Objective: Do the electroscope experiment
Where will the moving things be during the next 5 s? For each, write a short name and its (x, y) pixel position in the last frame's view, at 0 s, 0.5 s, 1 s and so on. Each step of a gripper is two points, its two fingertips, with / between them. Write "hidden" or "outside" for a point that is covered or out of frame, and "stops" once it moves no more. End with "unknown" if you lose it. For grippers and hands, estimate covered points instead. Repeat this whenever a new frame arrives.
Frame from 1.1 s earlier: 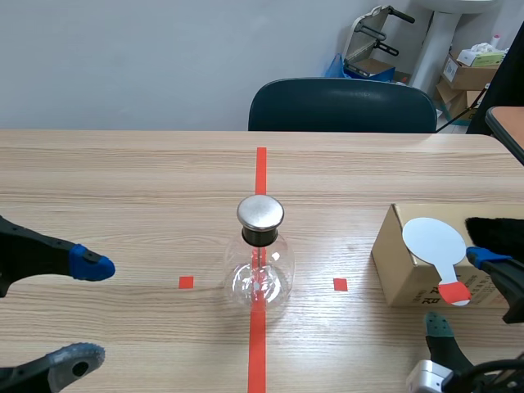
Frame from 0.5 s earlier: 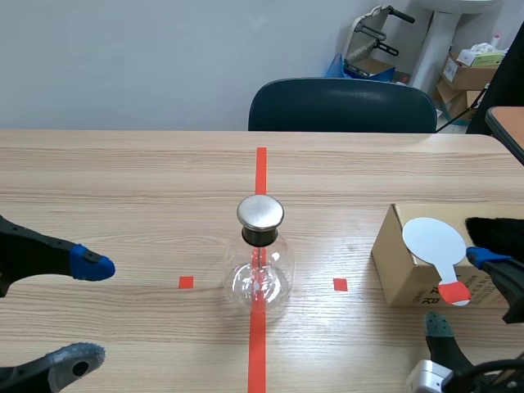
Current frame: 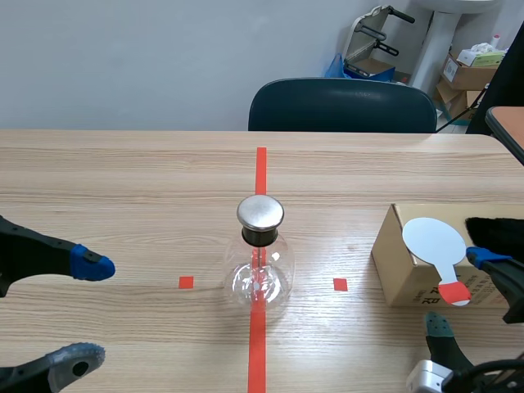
robot's left gripper: (112, 271)/(104, 335) (112, 271)/(104, 335) (112, 271)/(104, 335) (112, 271)/(104, 335) (112, 271)/(104, 335) (111, 265)/(106, 325) (167, 237)/(177, 257) (139, 145)/(156, 157) (87, 161)/(124, 188) (66, 196)/(101, 222) (69, 176)/(105, 204)
robot's right gripper: (433, 319)/(479, 264) (433, 319)/(479, 264) (433, 319)/(479, 264) (433, 319)/(479, 264) (433, 319)/(479, 264) (513, 382)/outside (518, 278)/outside (446, 199)/outside (363, 212)/(441, 165) (364, 206)/(443, 158) (364, 206)/(443, 159)

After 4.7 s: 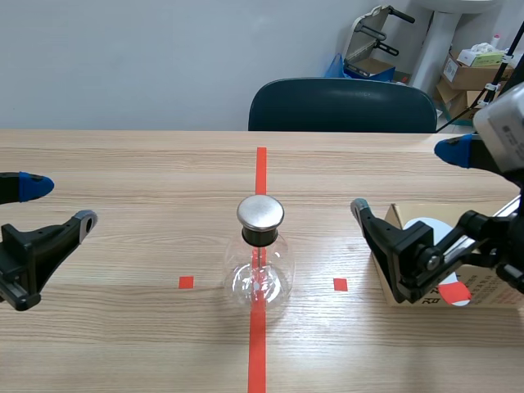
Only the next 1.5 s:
robot's left gripper: (57, 185)/(93, 210) (71, 180)/(108, 204) (57, 163)/(97, 187) (57, 163)/(97, 187)

